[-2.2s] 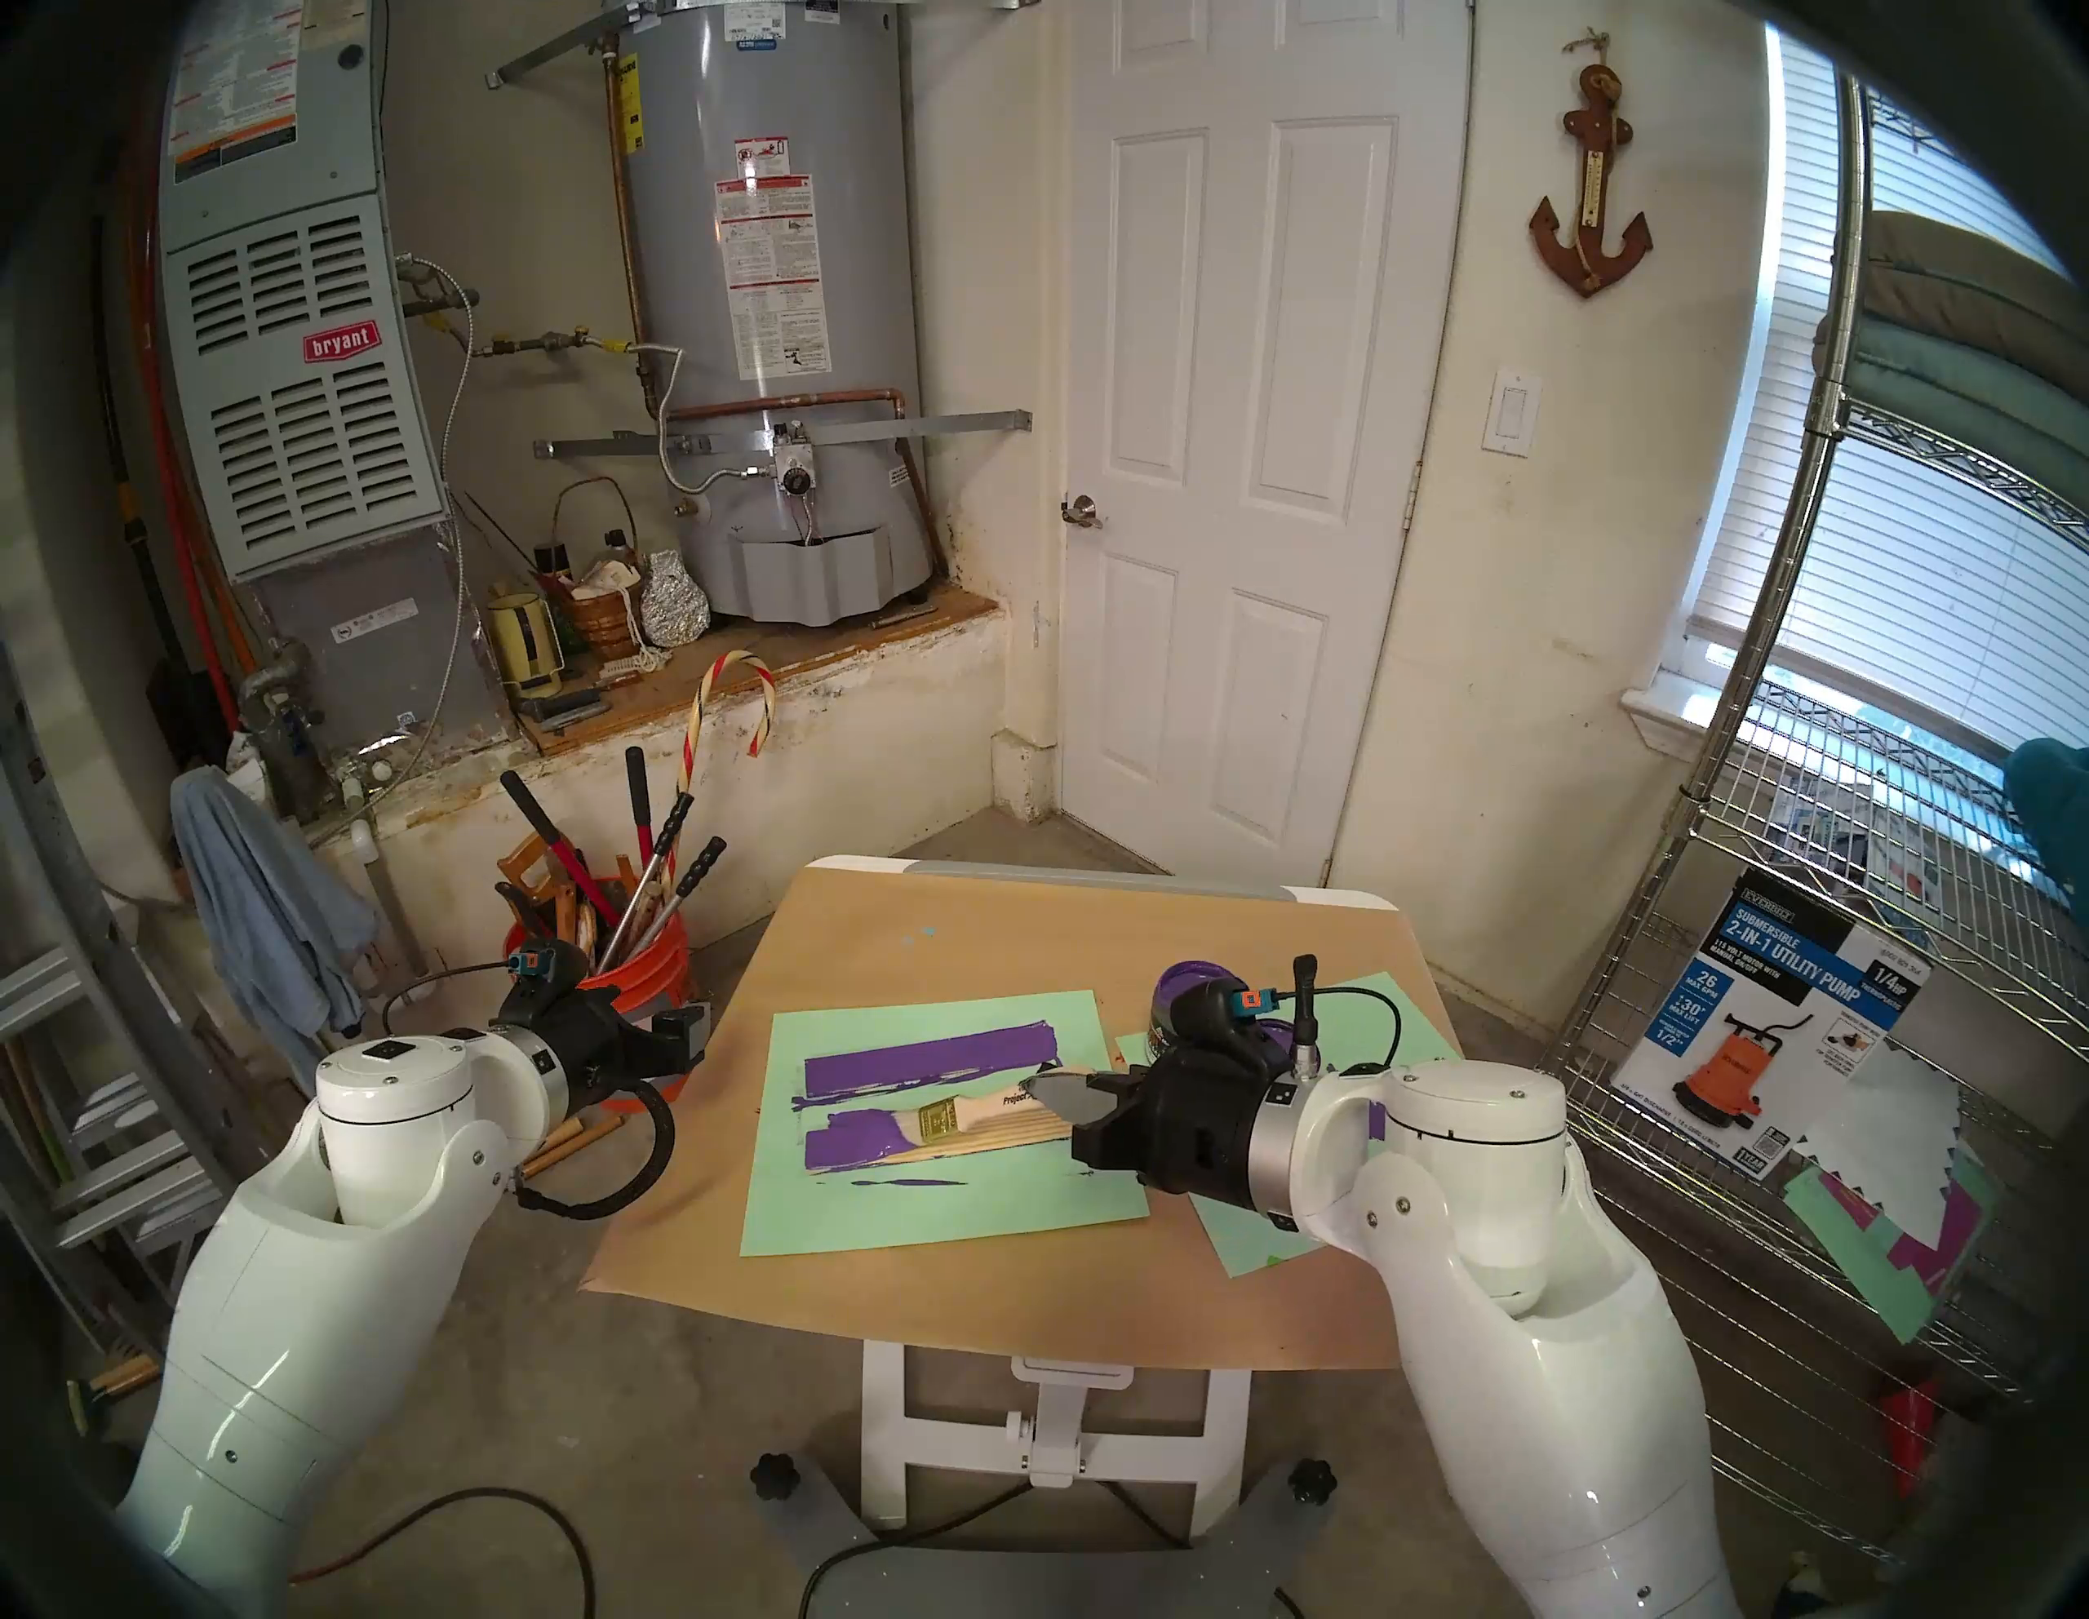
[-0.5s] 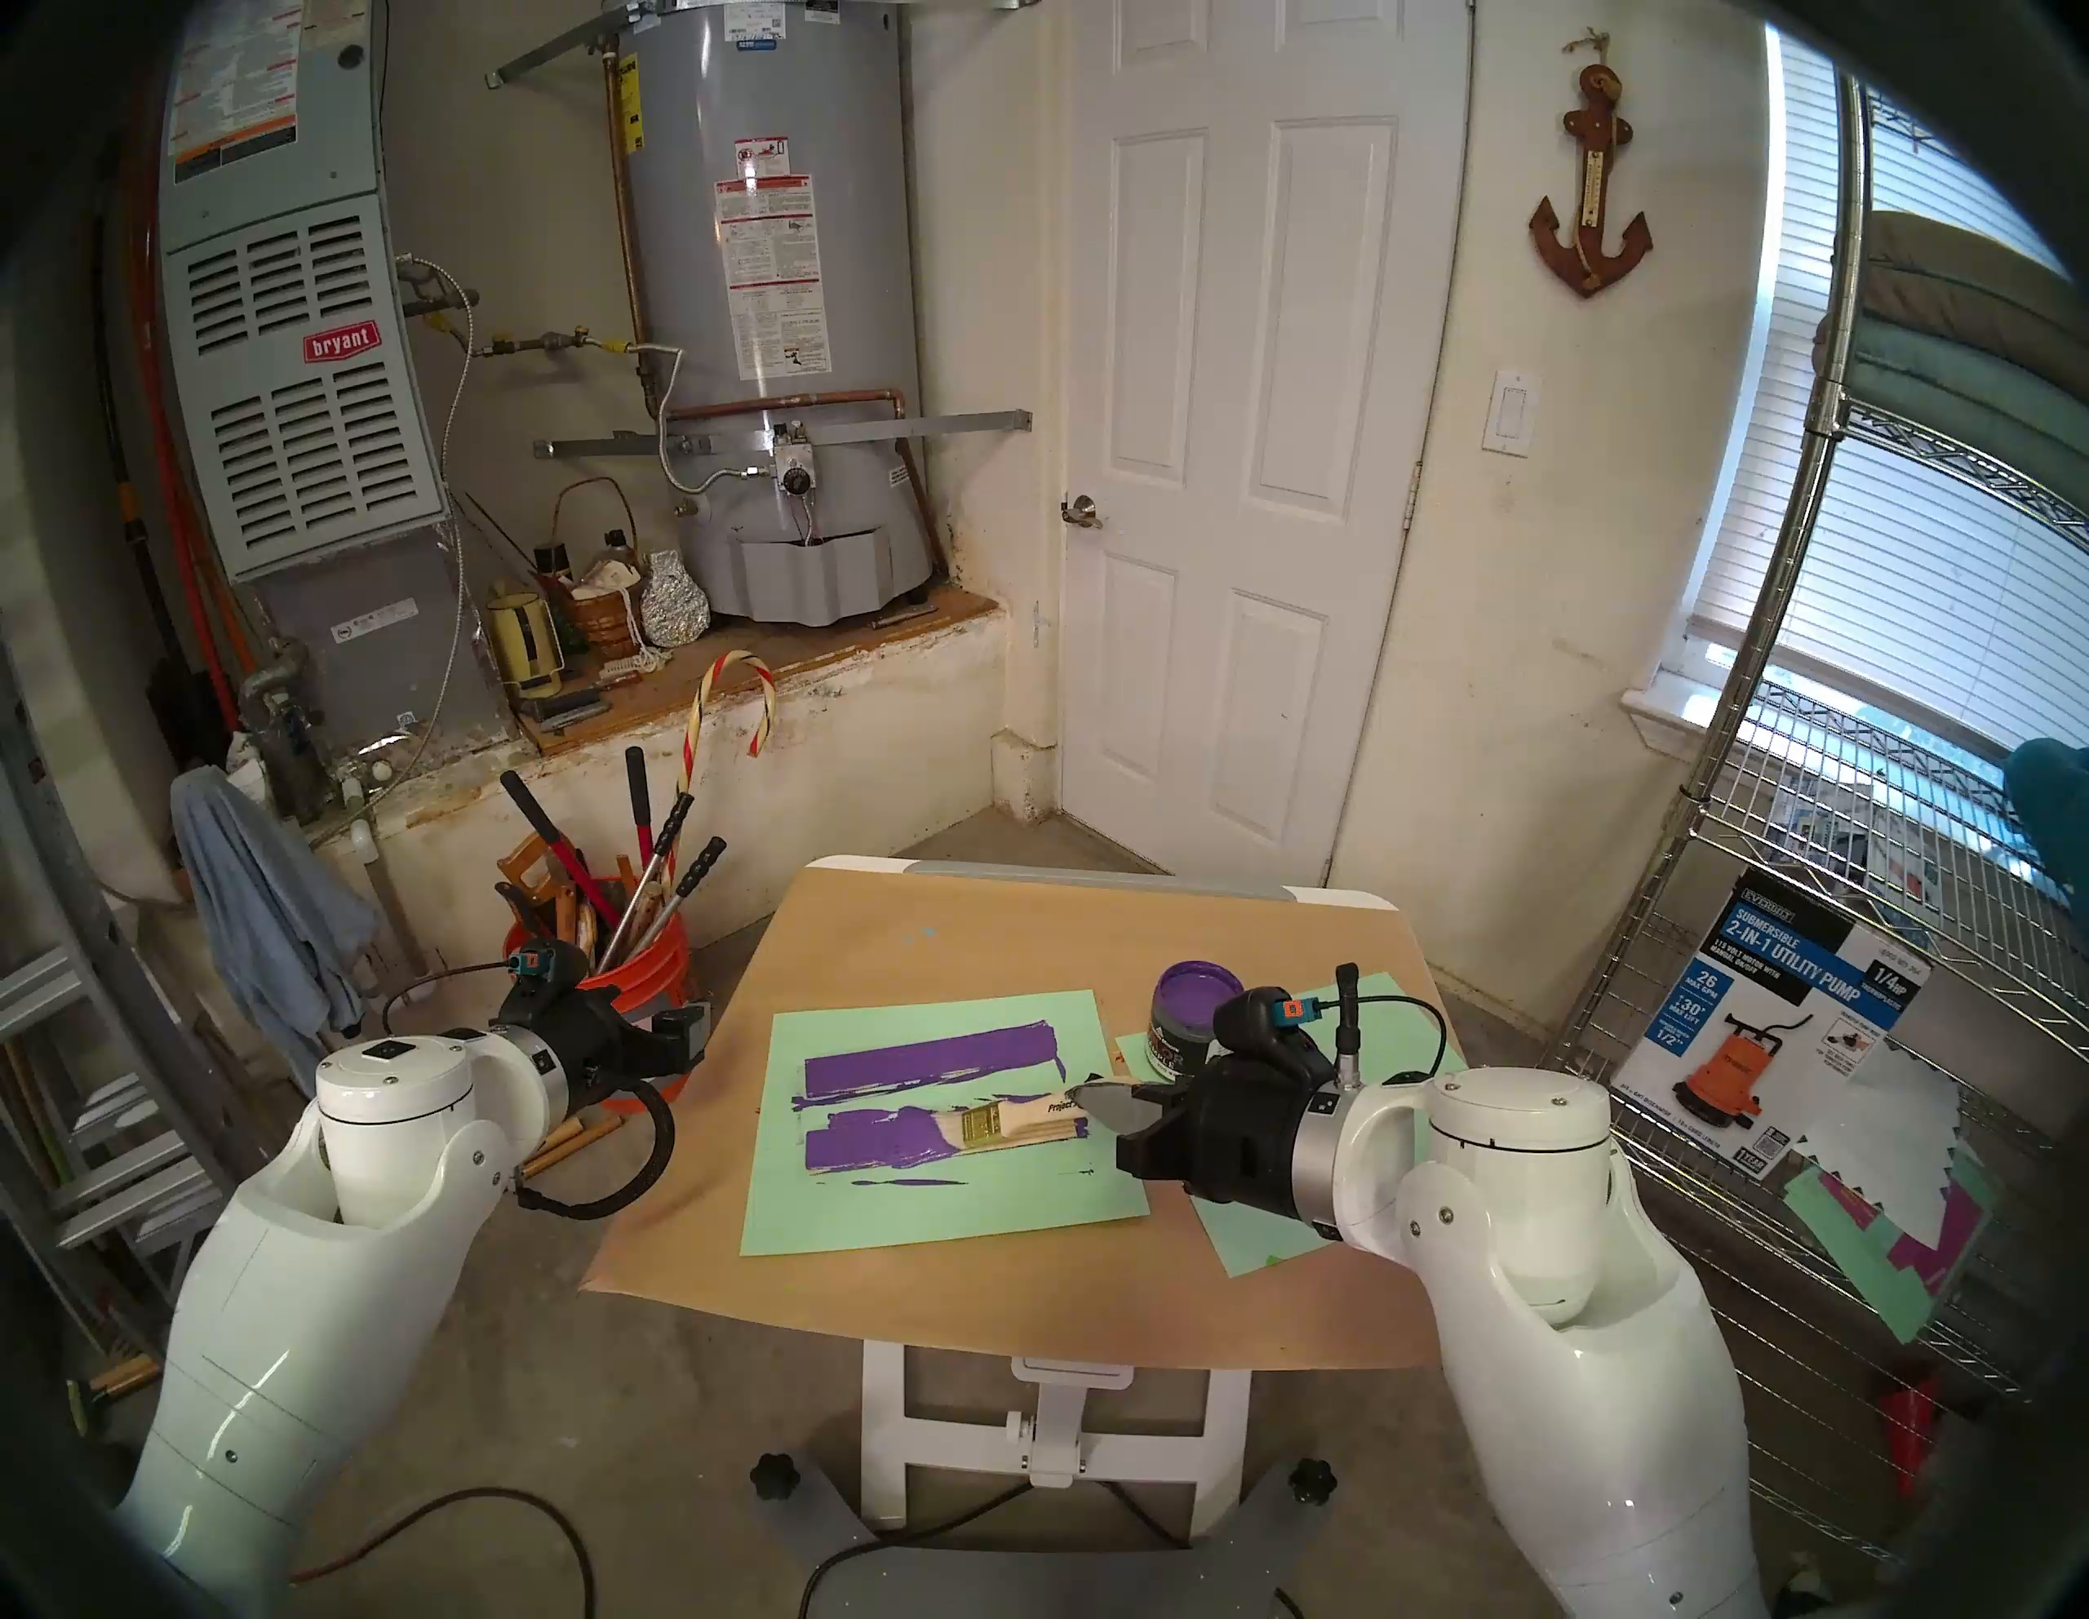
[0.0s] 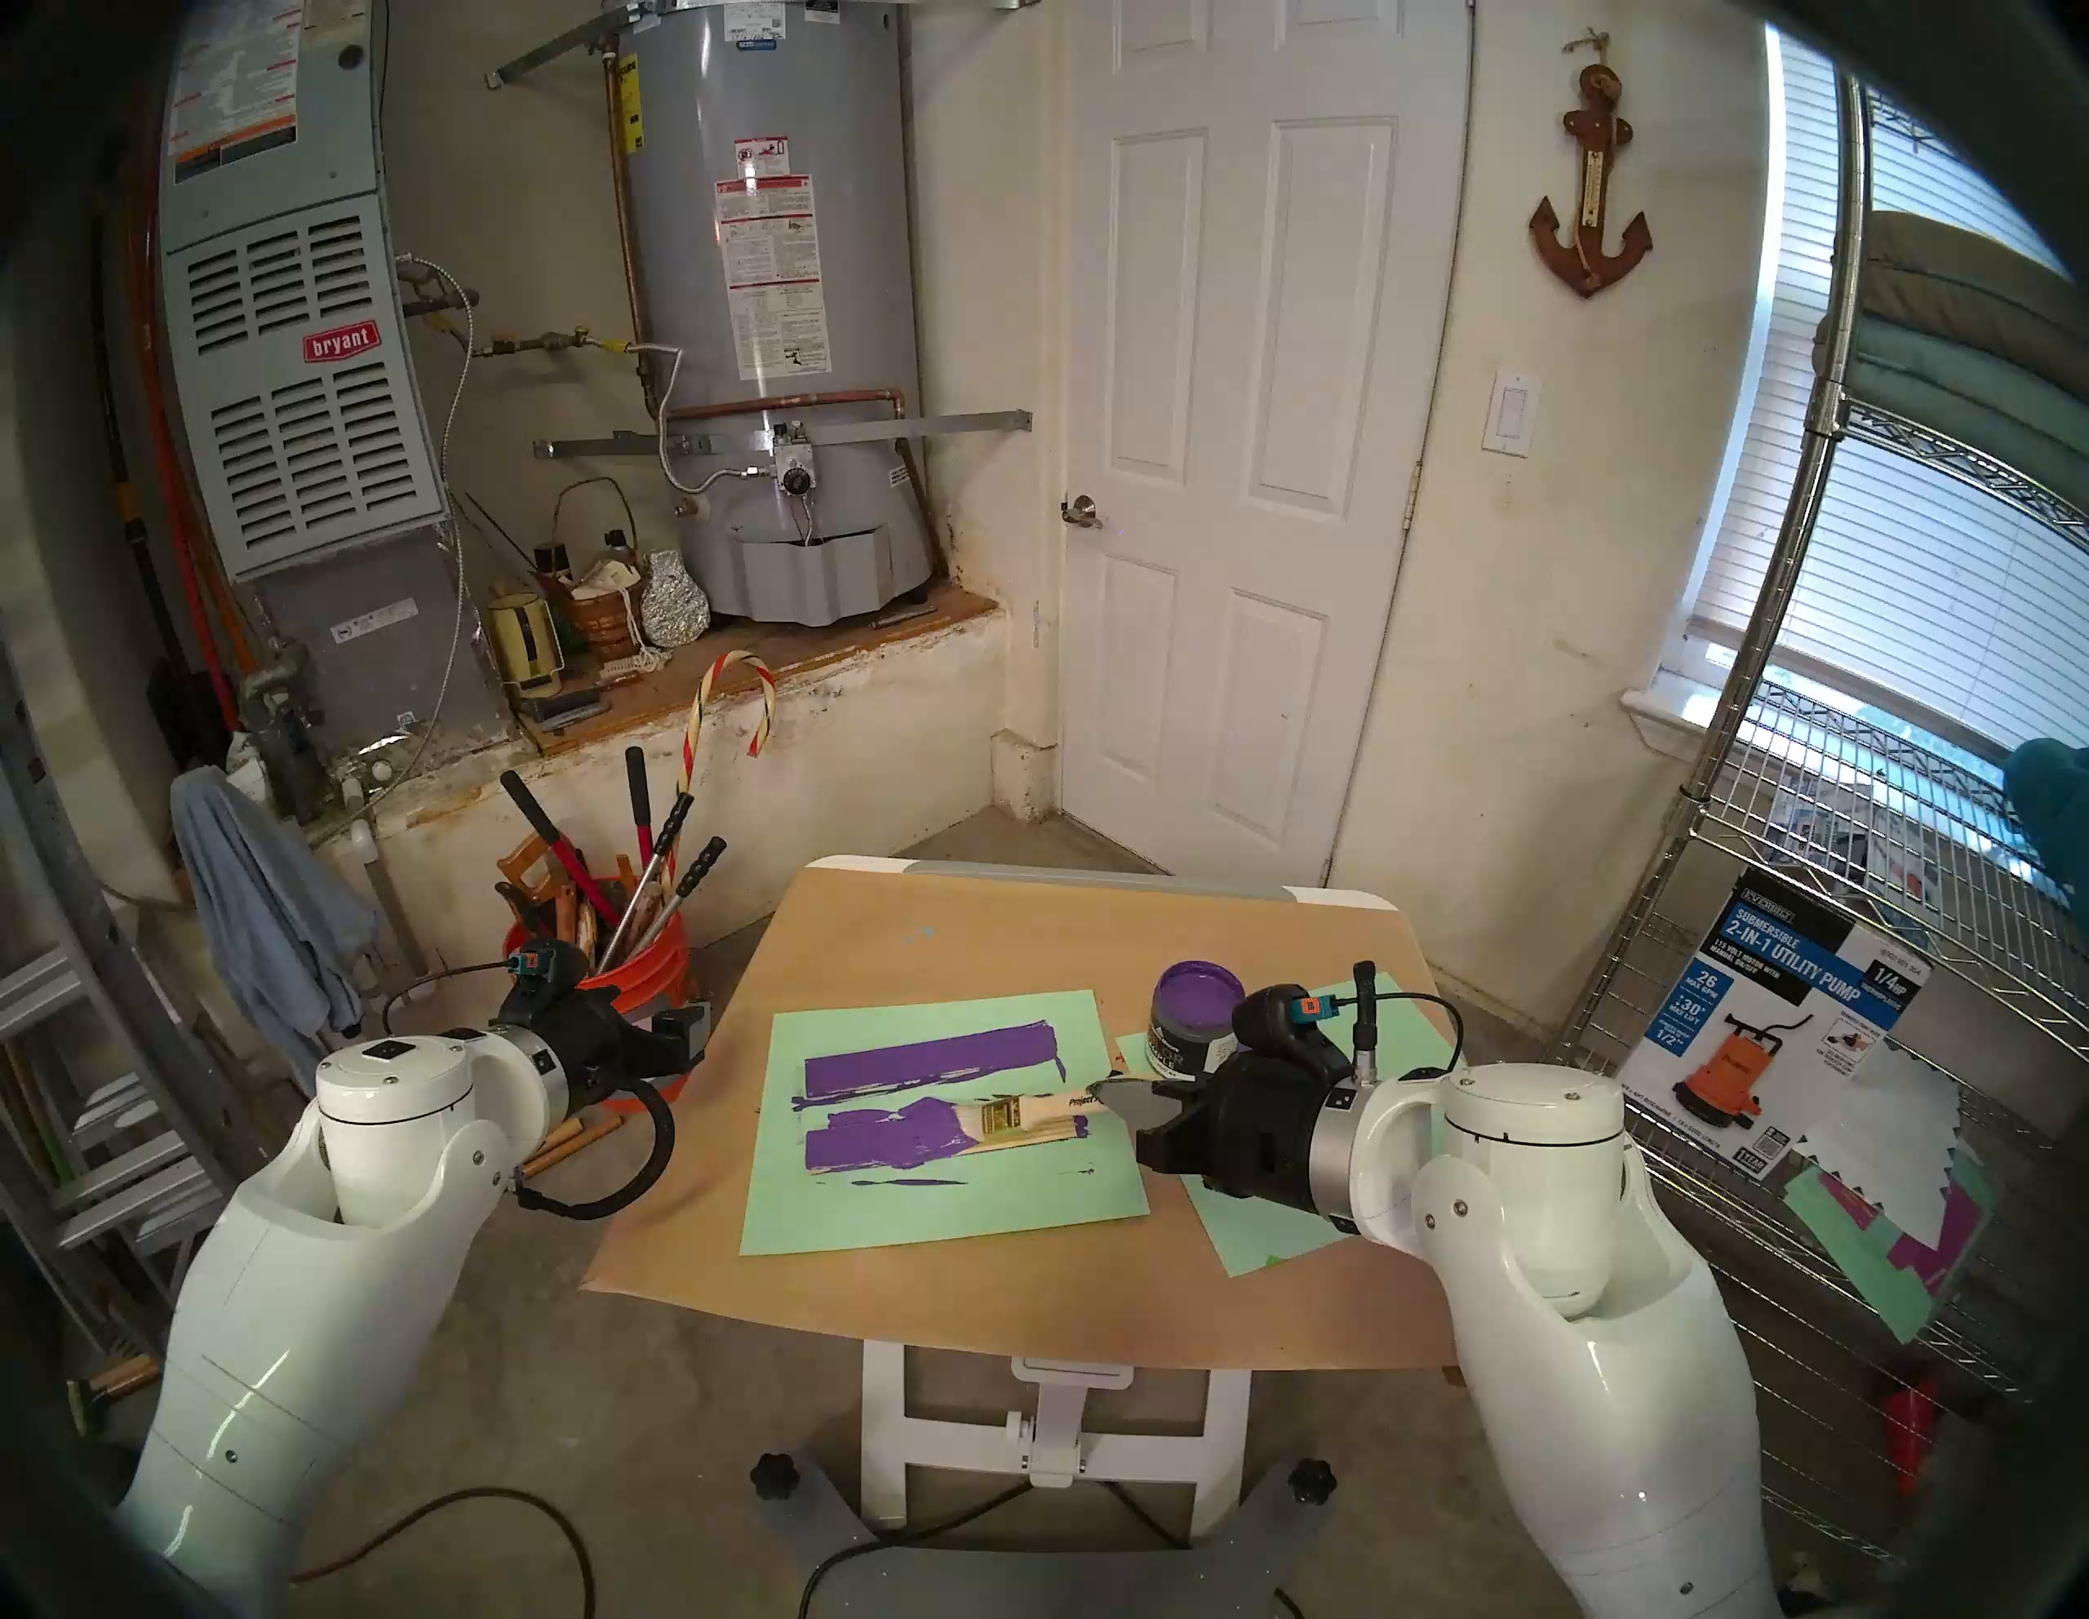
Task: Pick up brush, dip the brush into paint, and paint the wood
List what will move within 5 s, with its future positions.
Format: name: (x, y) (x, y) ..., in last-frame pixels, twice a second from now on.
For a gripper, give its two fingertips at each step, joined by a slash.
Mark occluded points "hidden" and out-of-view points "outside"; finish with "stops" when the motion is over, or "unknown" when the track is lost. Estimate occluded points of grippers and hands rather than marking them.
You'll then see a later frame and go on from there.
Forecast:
wooden paintbrush: (1038, 1113) (1055, 1112) (1073, 1111) (1090, 1110) (1111, 1109) (1132, 1108) (1152, 1107) (1116, 1071) (1023, 1056) (949, 1092) (932, 1112)
robot's right gripper: (1112, 1088)/(1109, 1089) (1131, 1088)/(1128, 1089) (1144, 1088)/(1142, 1089) (1165, 1098)/(1162, 1099) (1191, 1099)/(1188, 1100) (1212, 1100)/(1210, 1101) (1222, 1097)/(1219, 1098) (1193, 1056)/(1190, 1057) (1099, 1038)/(1096, 1040) (1005, 1092)/(1002, 1093) (975, 1105)/(972, 1106)

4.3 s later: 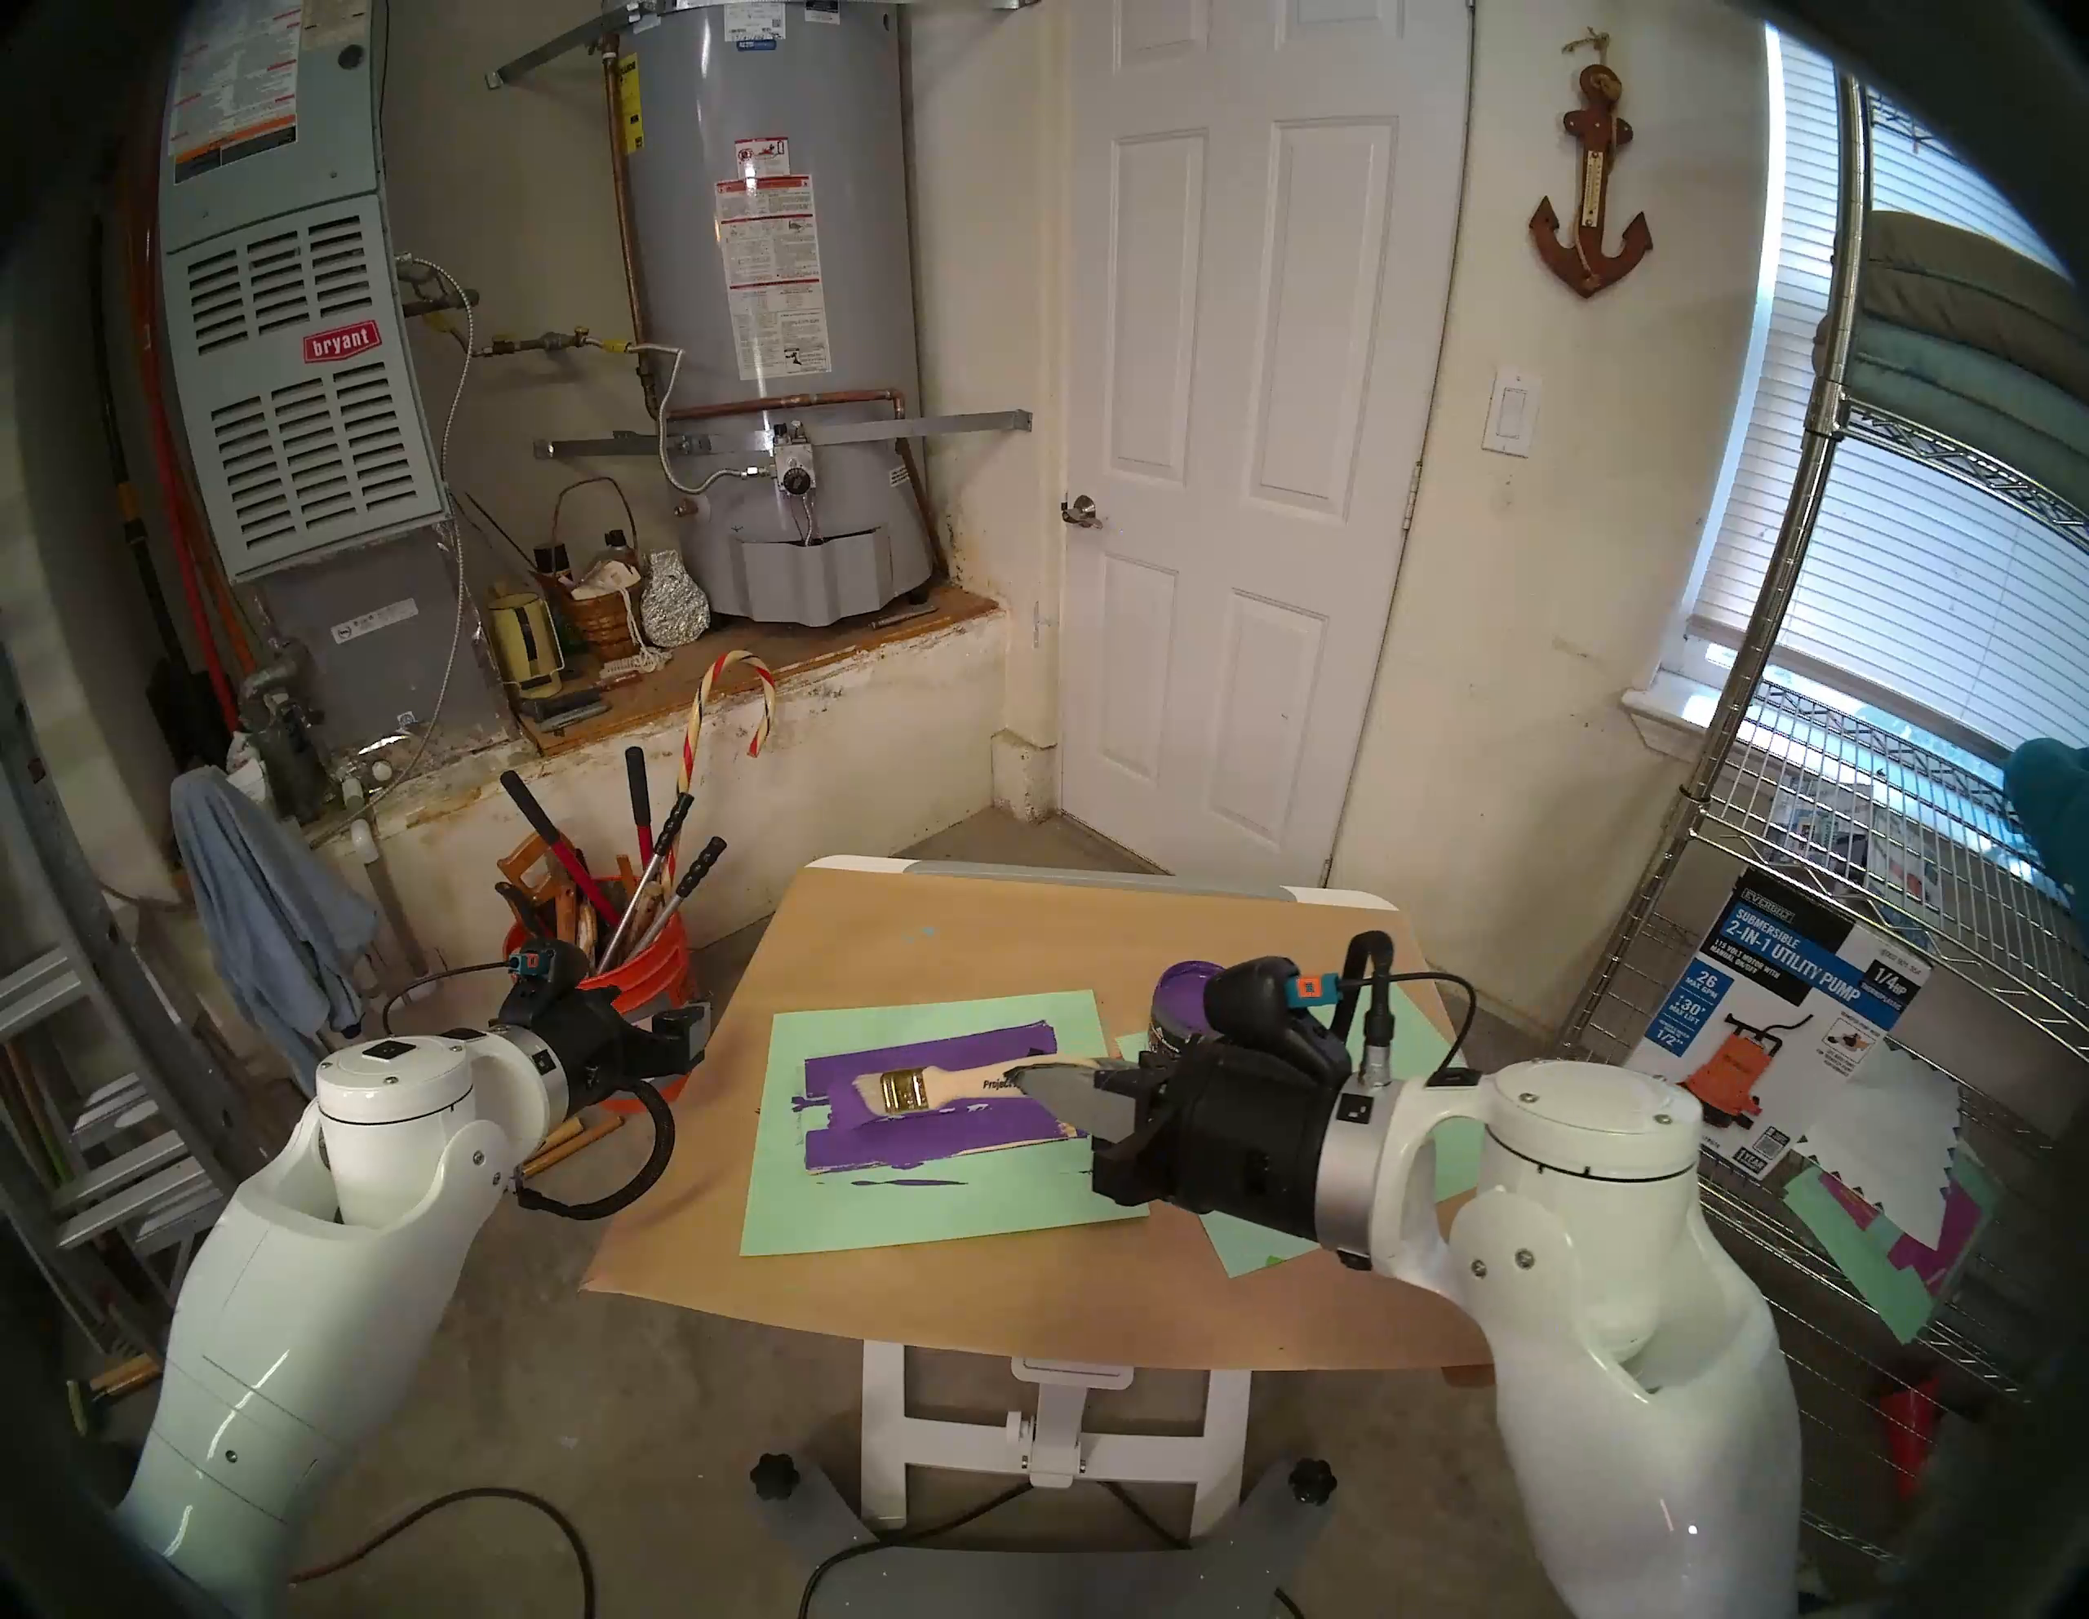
wooden paintbrush: (956, 1084) (939, 1104) (921, 1125) (922, 1133) (942, 1128) (973, 1116) (996, 1120) (1018, 1123) (1042, 1126) (1068, 1130) (1094, 1131)
robot's right gripper: (1029, 1074)/(1026, 1075) (985, 1101)/(982, 1102) (970, 1112)/(967, 1114) (980, 1118)/(977, 1120) (1012, 1116)/(1009, 1117) (1042, 1101)/(1040, 1102) (1068, 1098)/(1065, 1099) (1090, 1112)/(1087, 1112) (1117, 1122)/(1114, 1123) (1141, 1128)/(1139, 1129) (1167, 1133)/(1164, 1134)

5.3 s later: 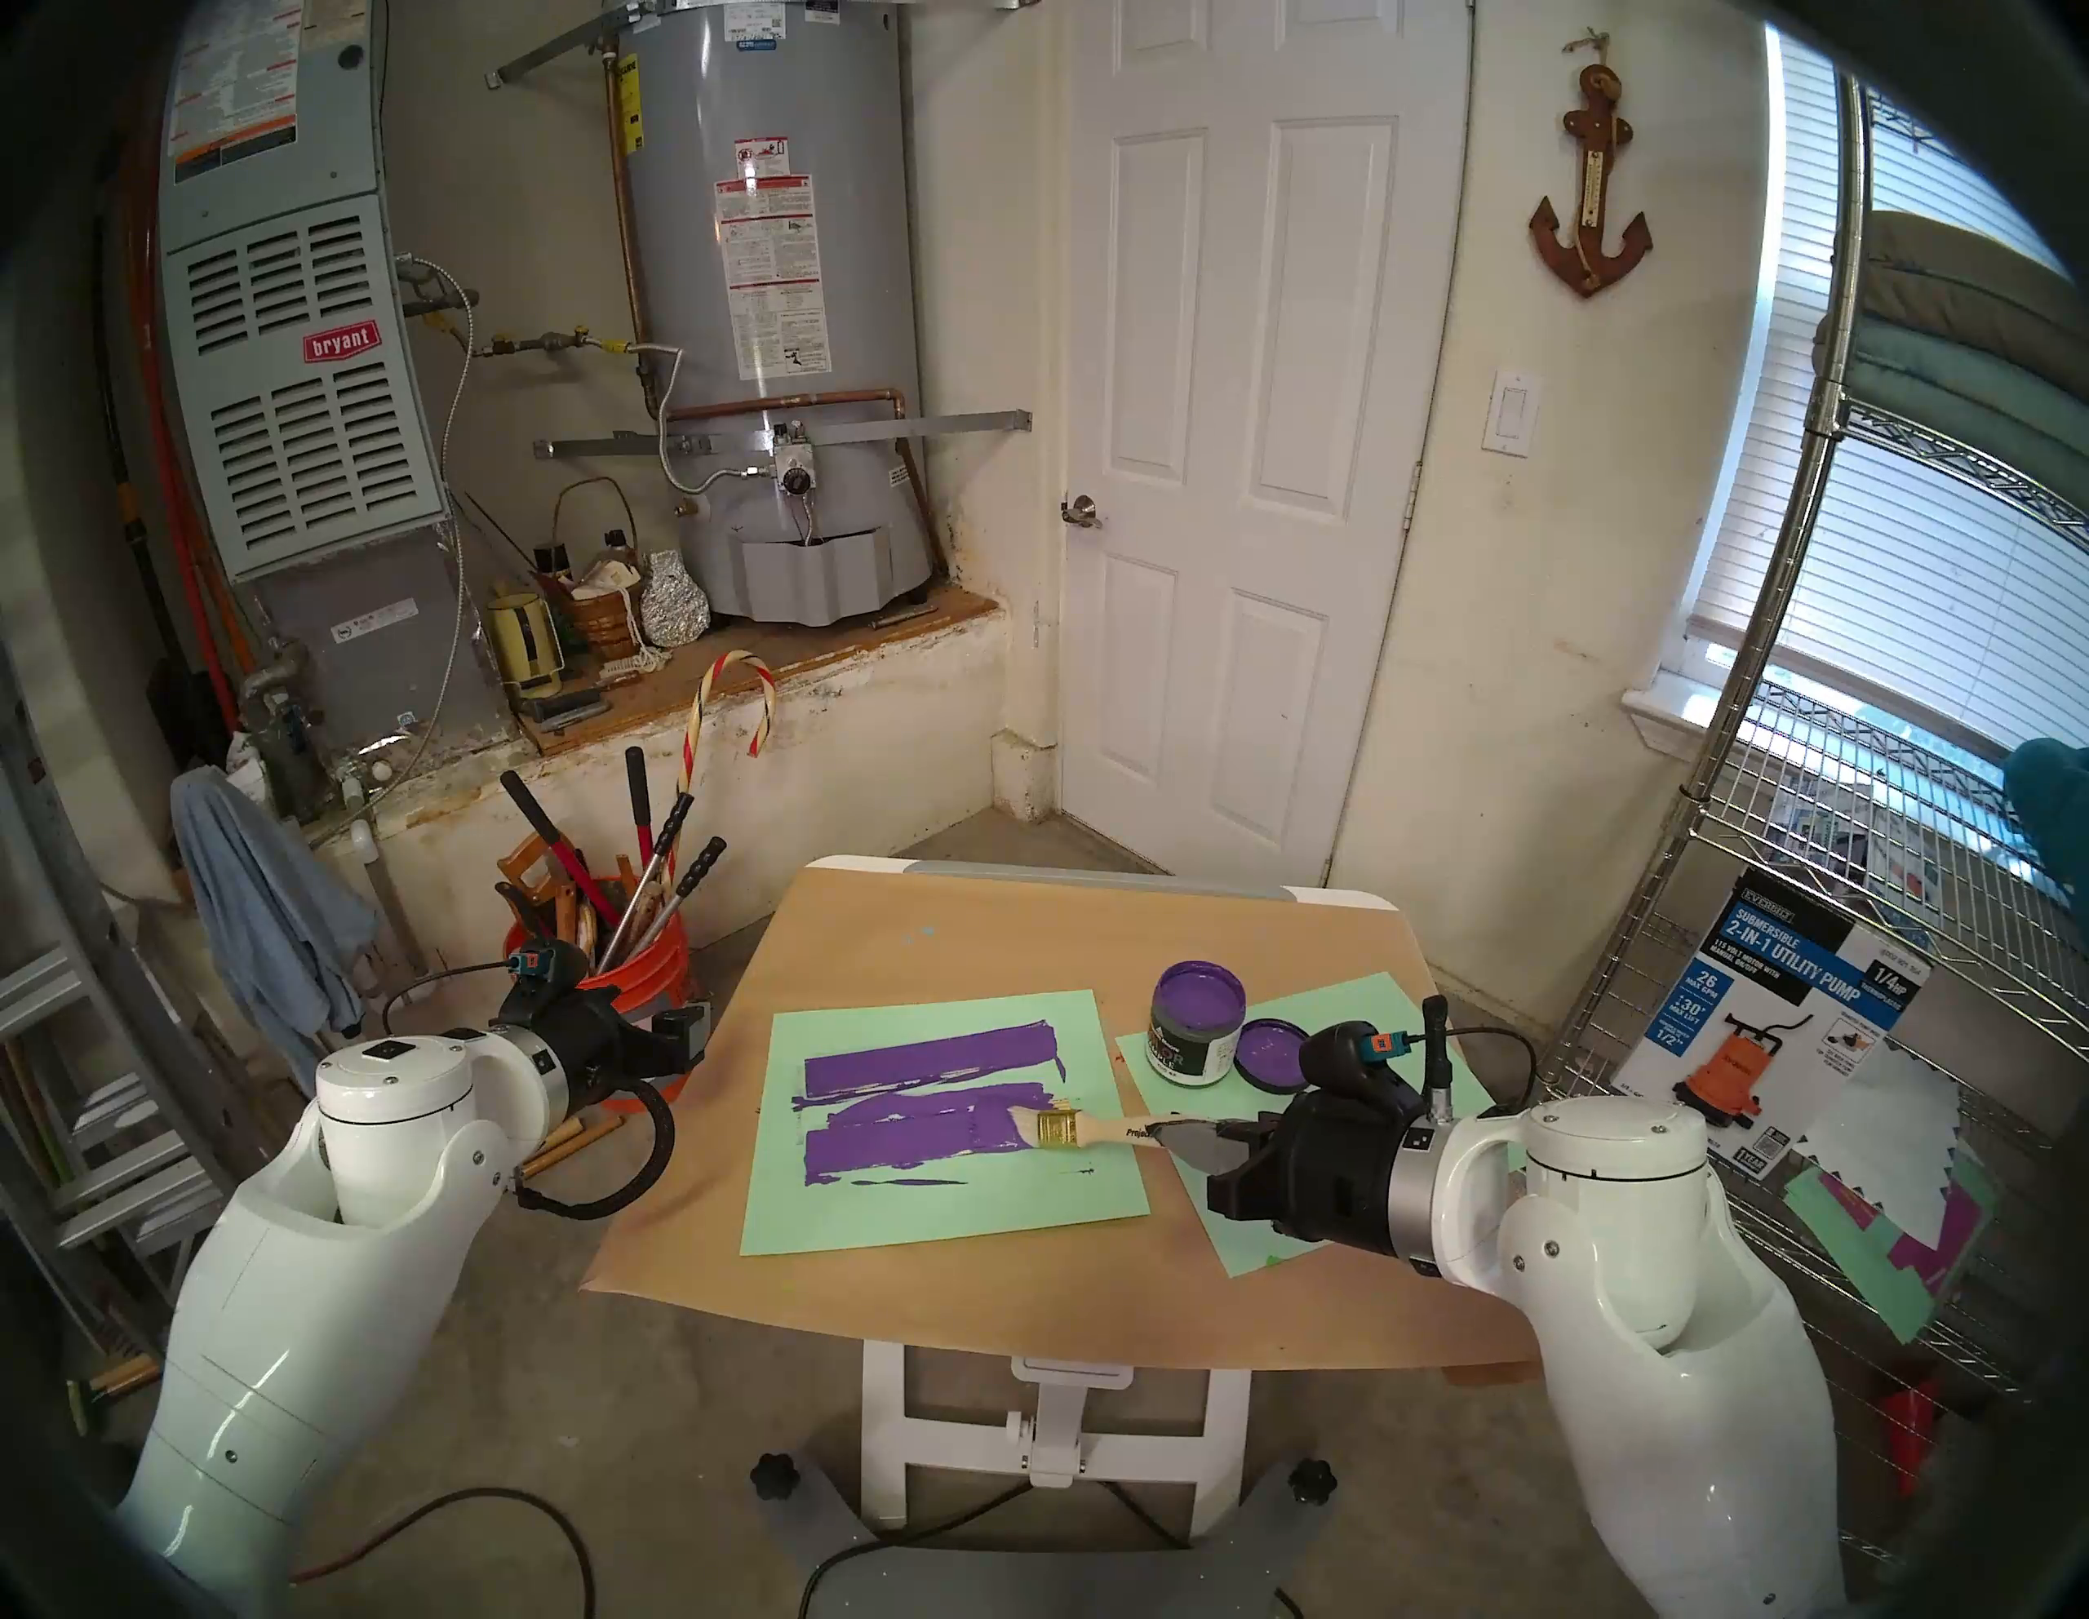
wooden paintbrush: (1100, 1129) (1120, 1125) (1140, 1119) (1158, 1115) (1167, 1109) (1165, 1098) (1156, 1079) (1168, 1018) (1251, 949) (1381, 926) (1456, 951)
robot's right gripper: (1170, 1128)/(1167, 1129) (1196, 1122)/(1193, 1123) (1212, 1118)/(1209, 1119) (1229, 1120)/(1226, 1121) (1235, 1108)/(1233, 1109) (1229, 1097)/(1226, 1098) (1218, 1080)/(1215, 1081) (1232, 1020)/(1229, 1020) (1342, 961)/(1340, 961) (1492, 954)/(1490, 953) (1566, 995)/(1565, 994)

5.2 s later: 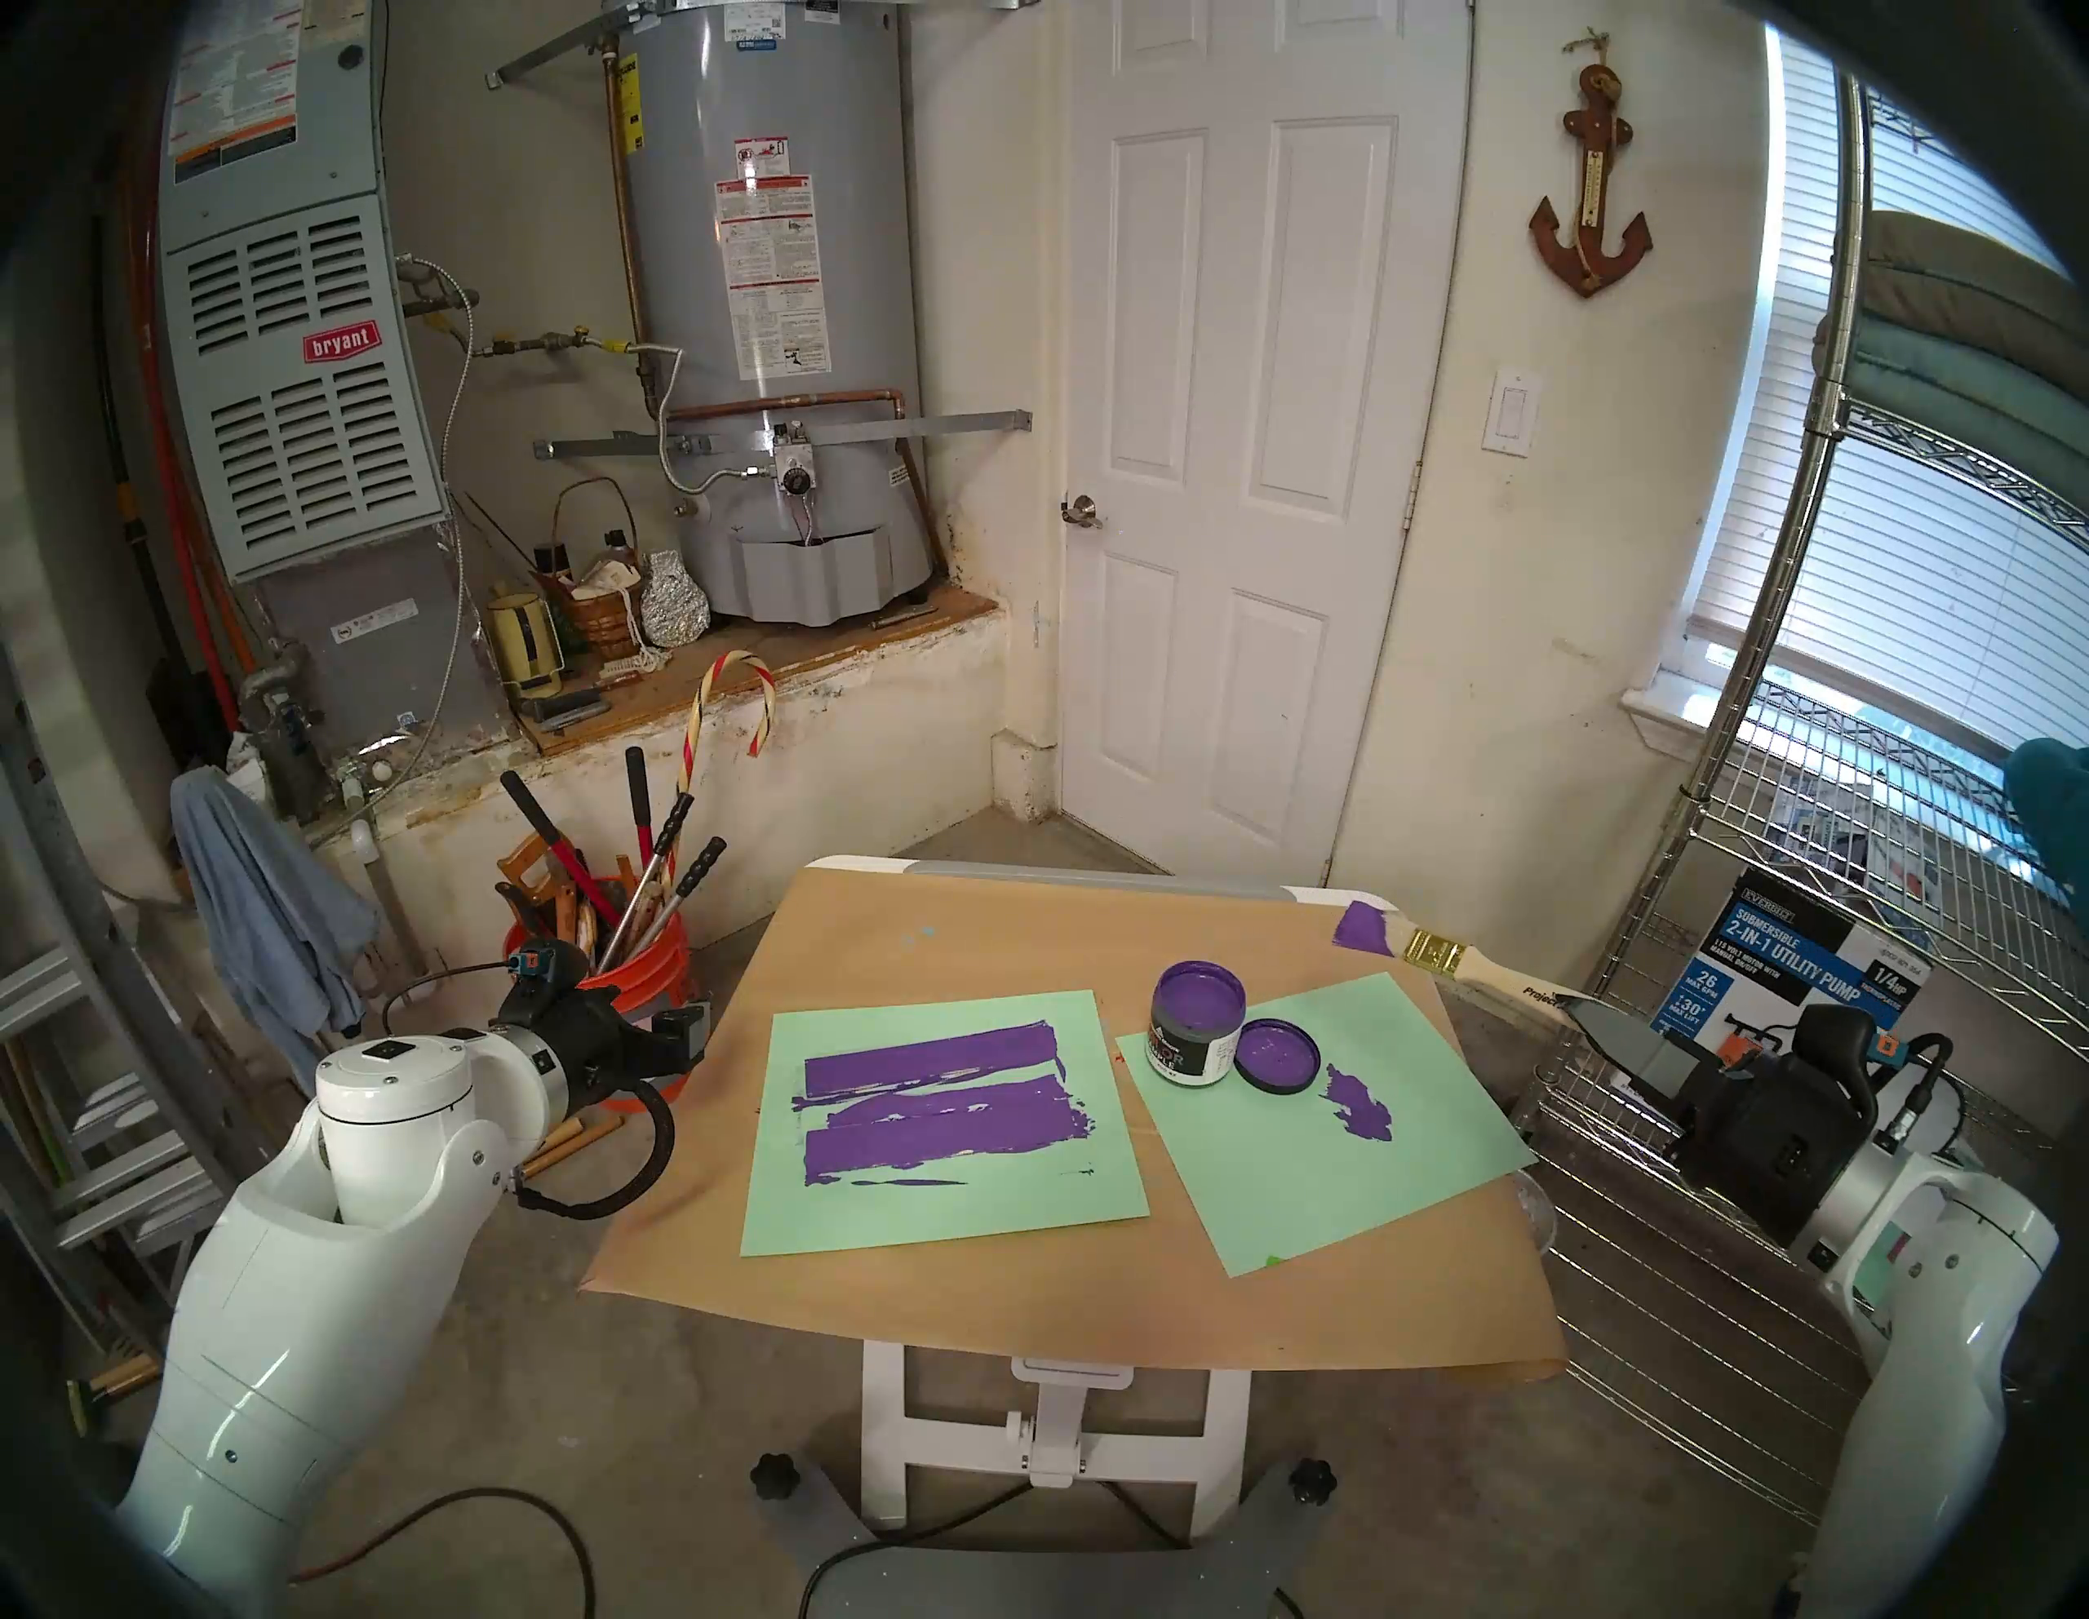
wooden paintbrush: (1469, 966) (1474, 990) (1475, 1012) (1443, 1034) (1411, 1059) (1390, 1074) (1374, 1074) (1365, 1076) stops
robot's right gripper: (1573, 1011)/(1572, 1010) (1585, 1032)/(1584, 1030) (1567, 1048)/(1566, 1047) (1532, 1063)/(1531, 1062) (1490, 1090)/(1489, 1089) (1470, 1101)/(1468, 1099) (1448, 1098)/(1447, 1097) (1438, 1102)/(1436, 1100) (1442, 1112)/(1427, 1103) (1445, 1129)/(1414, 1110) (1455, 1134)/(1408, 1106)

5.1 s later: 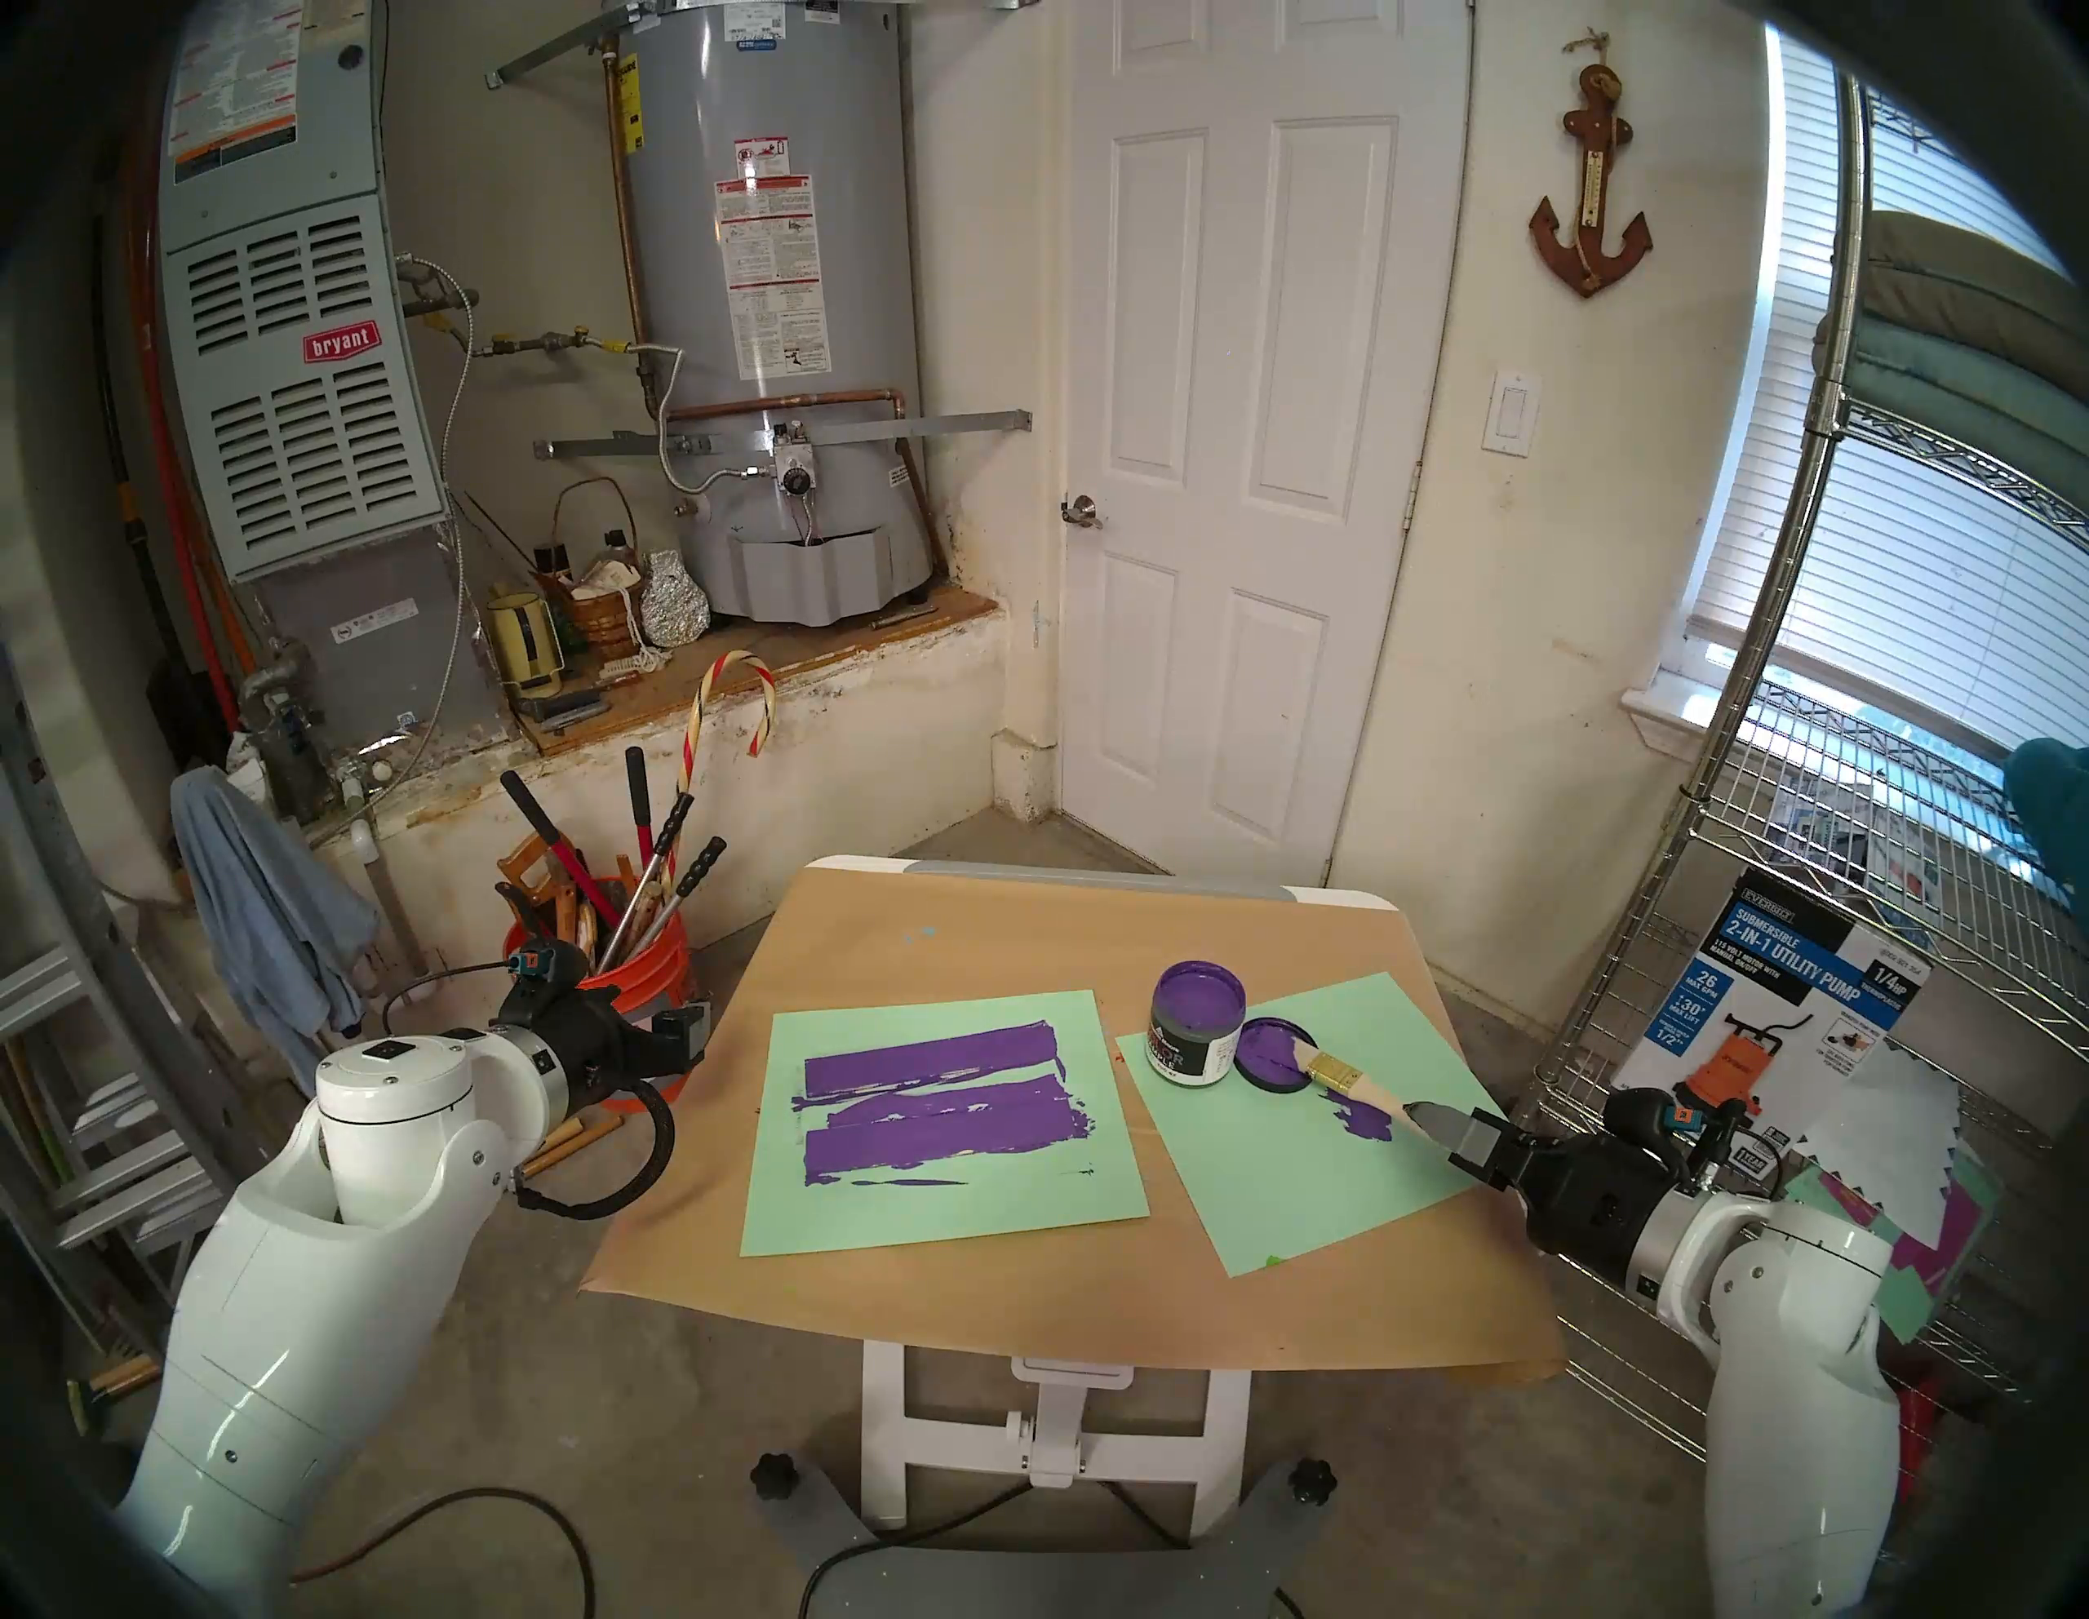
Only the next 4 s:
robot's right gripper: (1458, 1133)/(1409, 1105) (1496, 1120)/(1444, 1093) (1527, 1038)/(1459, 1035) (1440, 955)/(1352, 987) (1368, 904)/(1267, 938) (1374, 893)/(1269, 923) stops

